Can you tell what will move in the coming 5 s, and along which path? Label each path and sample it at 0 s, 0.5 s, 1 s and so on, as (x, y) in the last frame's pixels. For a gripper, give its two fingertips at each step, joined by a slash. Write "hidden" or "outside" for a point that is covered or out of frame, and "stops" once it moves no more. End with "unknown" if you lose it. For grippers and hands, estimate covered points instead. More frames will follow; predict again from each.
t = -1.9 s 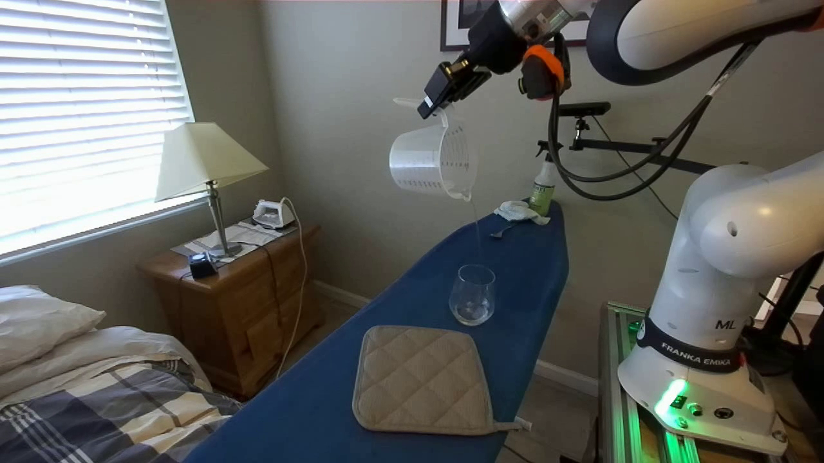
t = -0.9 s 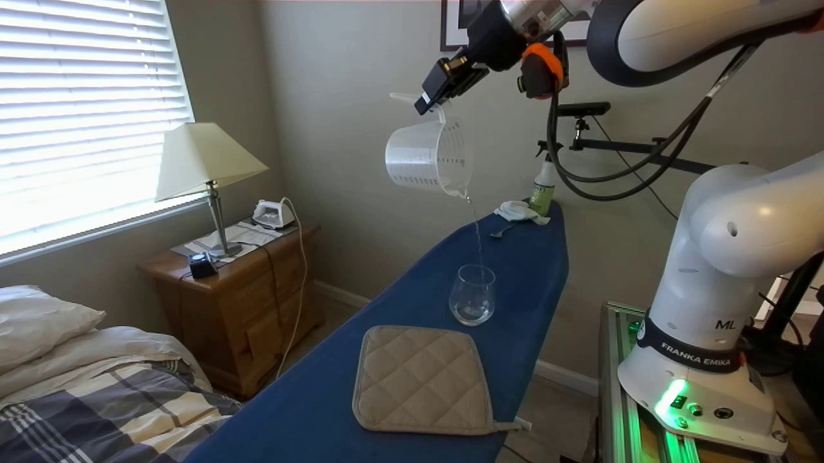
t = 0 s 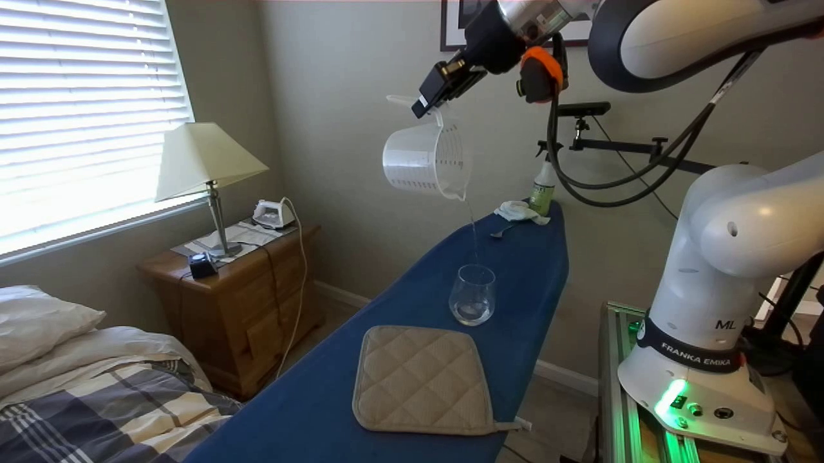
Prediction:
clear plastic measuring cup: (426, 157) (426, 157) (425, 156) (424, 156) (424, 158) (425, 160) (430, 163) (437, 168) (444, 173) (455, 184) (467, 192)
gripper: (424, 110)/(415, 112) (424, 111)/(415, 113) (423, 109)/(414, 112) (422, 109)/(413, 112) (422, 111)/(413, 113) (423, 113)/(413, 115) (425, 117)/(415, 119) (431, 125)/(421, 127) (437, 129)/(427, 130) (449, 144)/(438, 144) (461, 156)/(450, 156)

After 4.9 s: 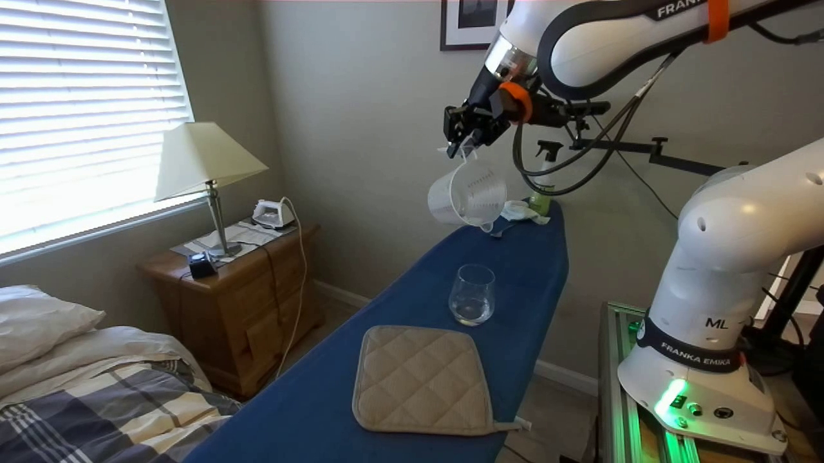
clear plastic measuring cup: (467, 192) (467, 194) (474, 200) (480, 207) (486, 214) (488, 221) (490, 228) (493, 234) (497, 238) (502, 240) (508, 238)
gripper: (461, 156)/(450, 155) (461, 157)/(449, 156) (479, 169)/(468, 168) (488, 182)/(477, 180) (490, 186)/(479, 184) (495, 197)/(485, 194) (501, 205)/(491, 203) (505, 210)/(495, 207) (509, 215)/(499, 213) (518, 217)/(494, 211) (521, 212)/(490, 204)

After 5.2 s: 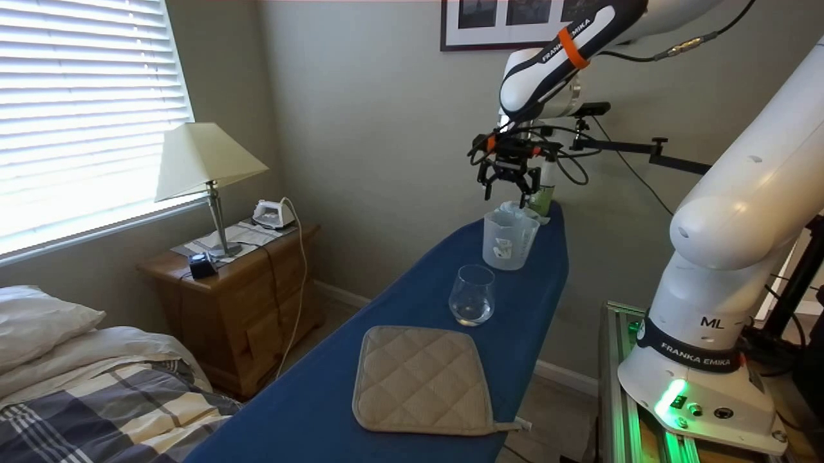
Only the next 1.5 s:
gripper: (521, 207)/(489, 200) (513, 195)/(480, 189) (510, 183)/(473, 182) (511, 175)/(474, 176)

